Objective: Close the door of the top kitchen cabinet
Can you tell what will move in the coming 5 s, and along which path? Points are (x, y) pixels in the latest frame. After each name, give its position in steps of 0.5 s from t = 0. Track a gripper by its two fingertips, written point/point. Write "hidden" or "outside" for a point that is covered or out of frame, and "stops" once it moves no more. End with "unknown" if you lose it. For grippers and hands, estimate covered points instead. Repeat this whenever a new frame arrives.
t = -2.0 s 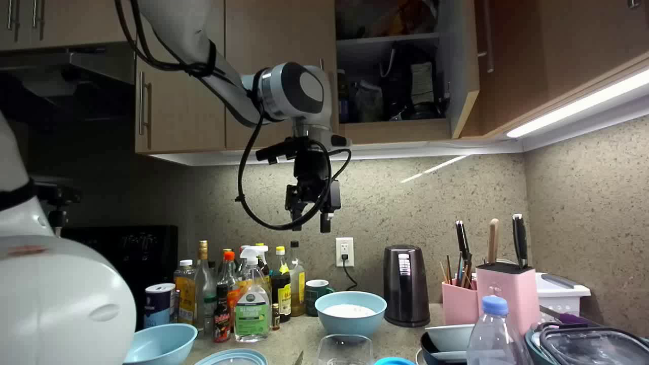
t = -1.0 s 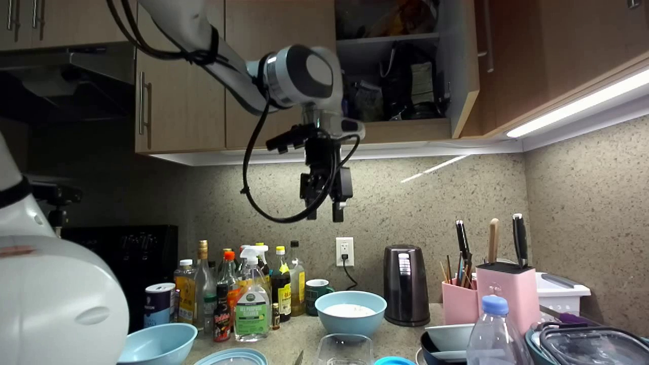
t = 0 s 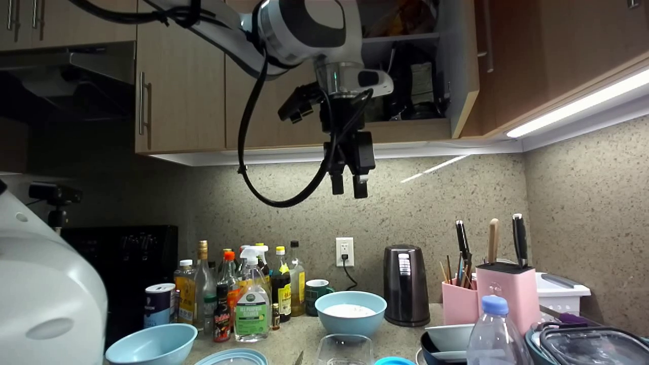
gripper: (361, 198)/(341, 195) (431, 146)/(405, 144) (438, 136)/(412, 134) (442, 99)/(430, 92) (457, 71)/(454, 60) (475, 64)/(473, 53) (505, 53)/(506, 40) (479, 65)/(472, 54) (487, 63)/(478, 51) (509, 51)/(499, 38) (487, 75)/(478, 61)

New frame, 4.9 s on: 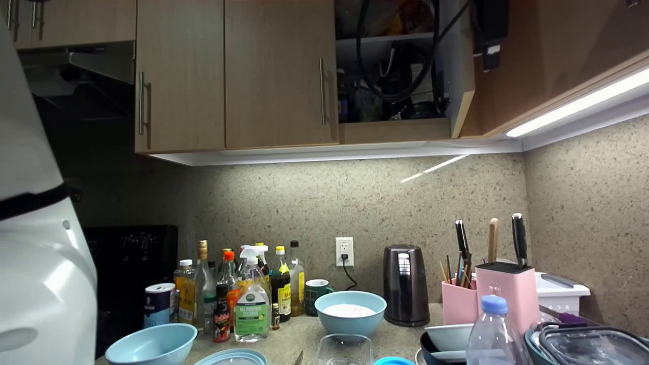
wooden cabinet door: (460, 58) (453, 60) (414, 64) (404, 66) (400, 69) stops
gripper: (491, 69)/(483, 55) (478, 76)/(468, 63) (383, 85)/(373, 76) (369, 87)/(358, 78) (364, 104)/(346, 97) (368, 122)/(347, 116) (359, 126)/(333, 120) (356, 126)/(330, 119) (350, 125)/(325, 118) (353, 123)/(328, 117) (362, 108)/(338, 102)

